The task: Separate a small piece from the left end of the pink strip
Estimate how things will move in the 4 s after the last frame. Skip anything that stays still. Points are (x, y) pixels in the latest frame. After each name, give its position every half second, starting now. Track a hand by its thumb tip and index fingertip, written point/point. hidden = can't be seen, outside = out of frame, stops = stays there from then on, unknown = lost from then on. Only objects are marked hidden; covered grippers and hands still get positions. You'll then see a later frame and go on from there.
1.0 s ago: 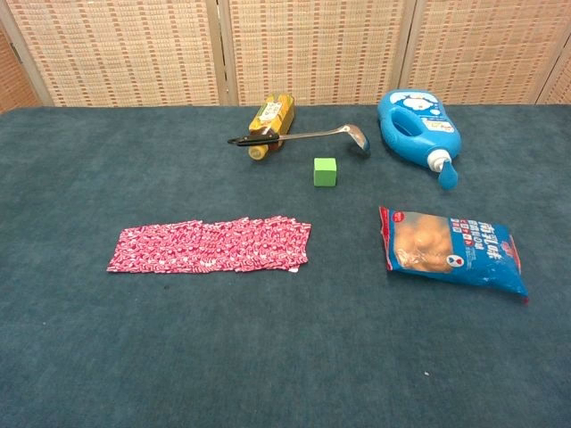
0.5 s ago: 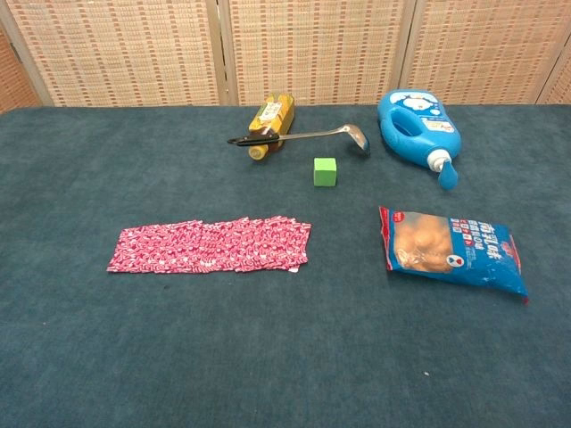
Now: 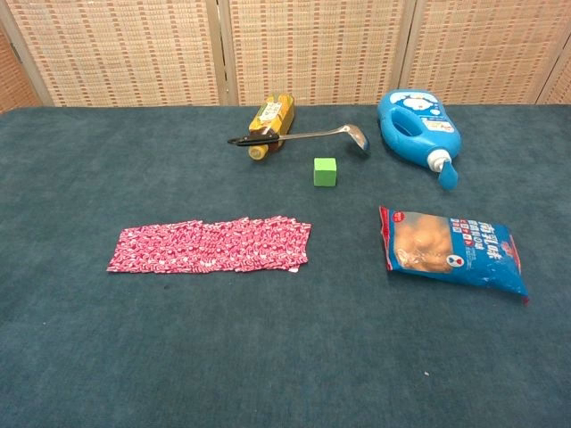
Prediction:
pink patterned playing card: (134, 249) (134, 249) (134, 249) (130, 247) (100, 240) (49, 236) stops
pink patterned playing card: (145, 249) (145, 249) (145, 249) (145, 249) (145, 249) (145, 249) (145, 249) (146, 247) (128, 233)
robot hand: outside (27, 252)/(93, 222) (75, 268)/(135, 244) (81, 277)/(138, 253) (49, 276)/(107, 249) (10, 270)/(66, 245) (60, 272)/(117, 246) (87, 281)/(145, 254) (78, 272)/(133, 245)

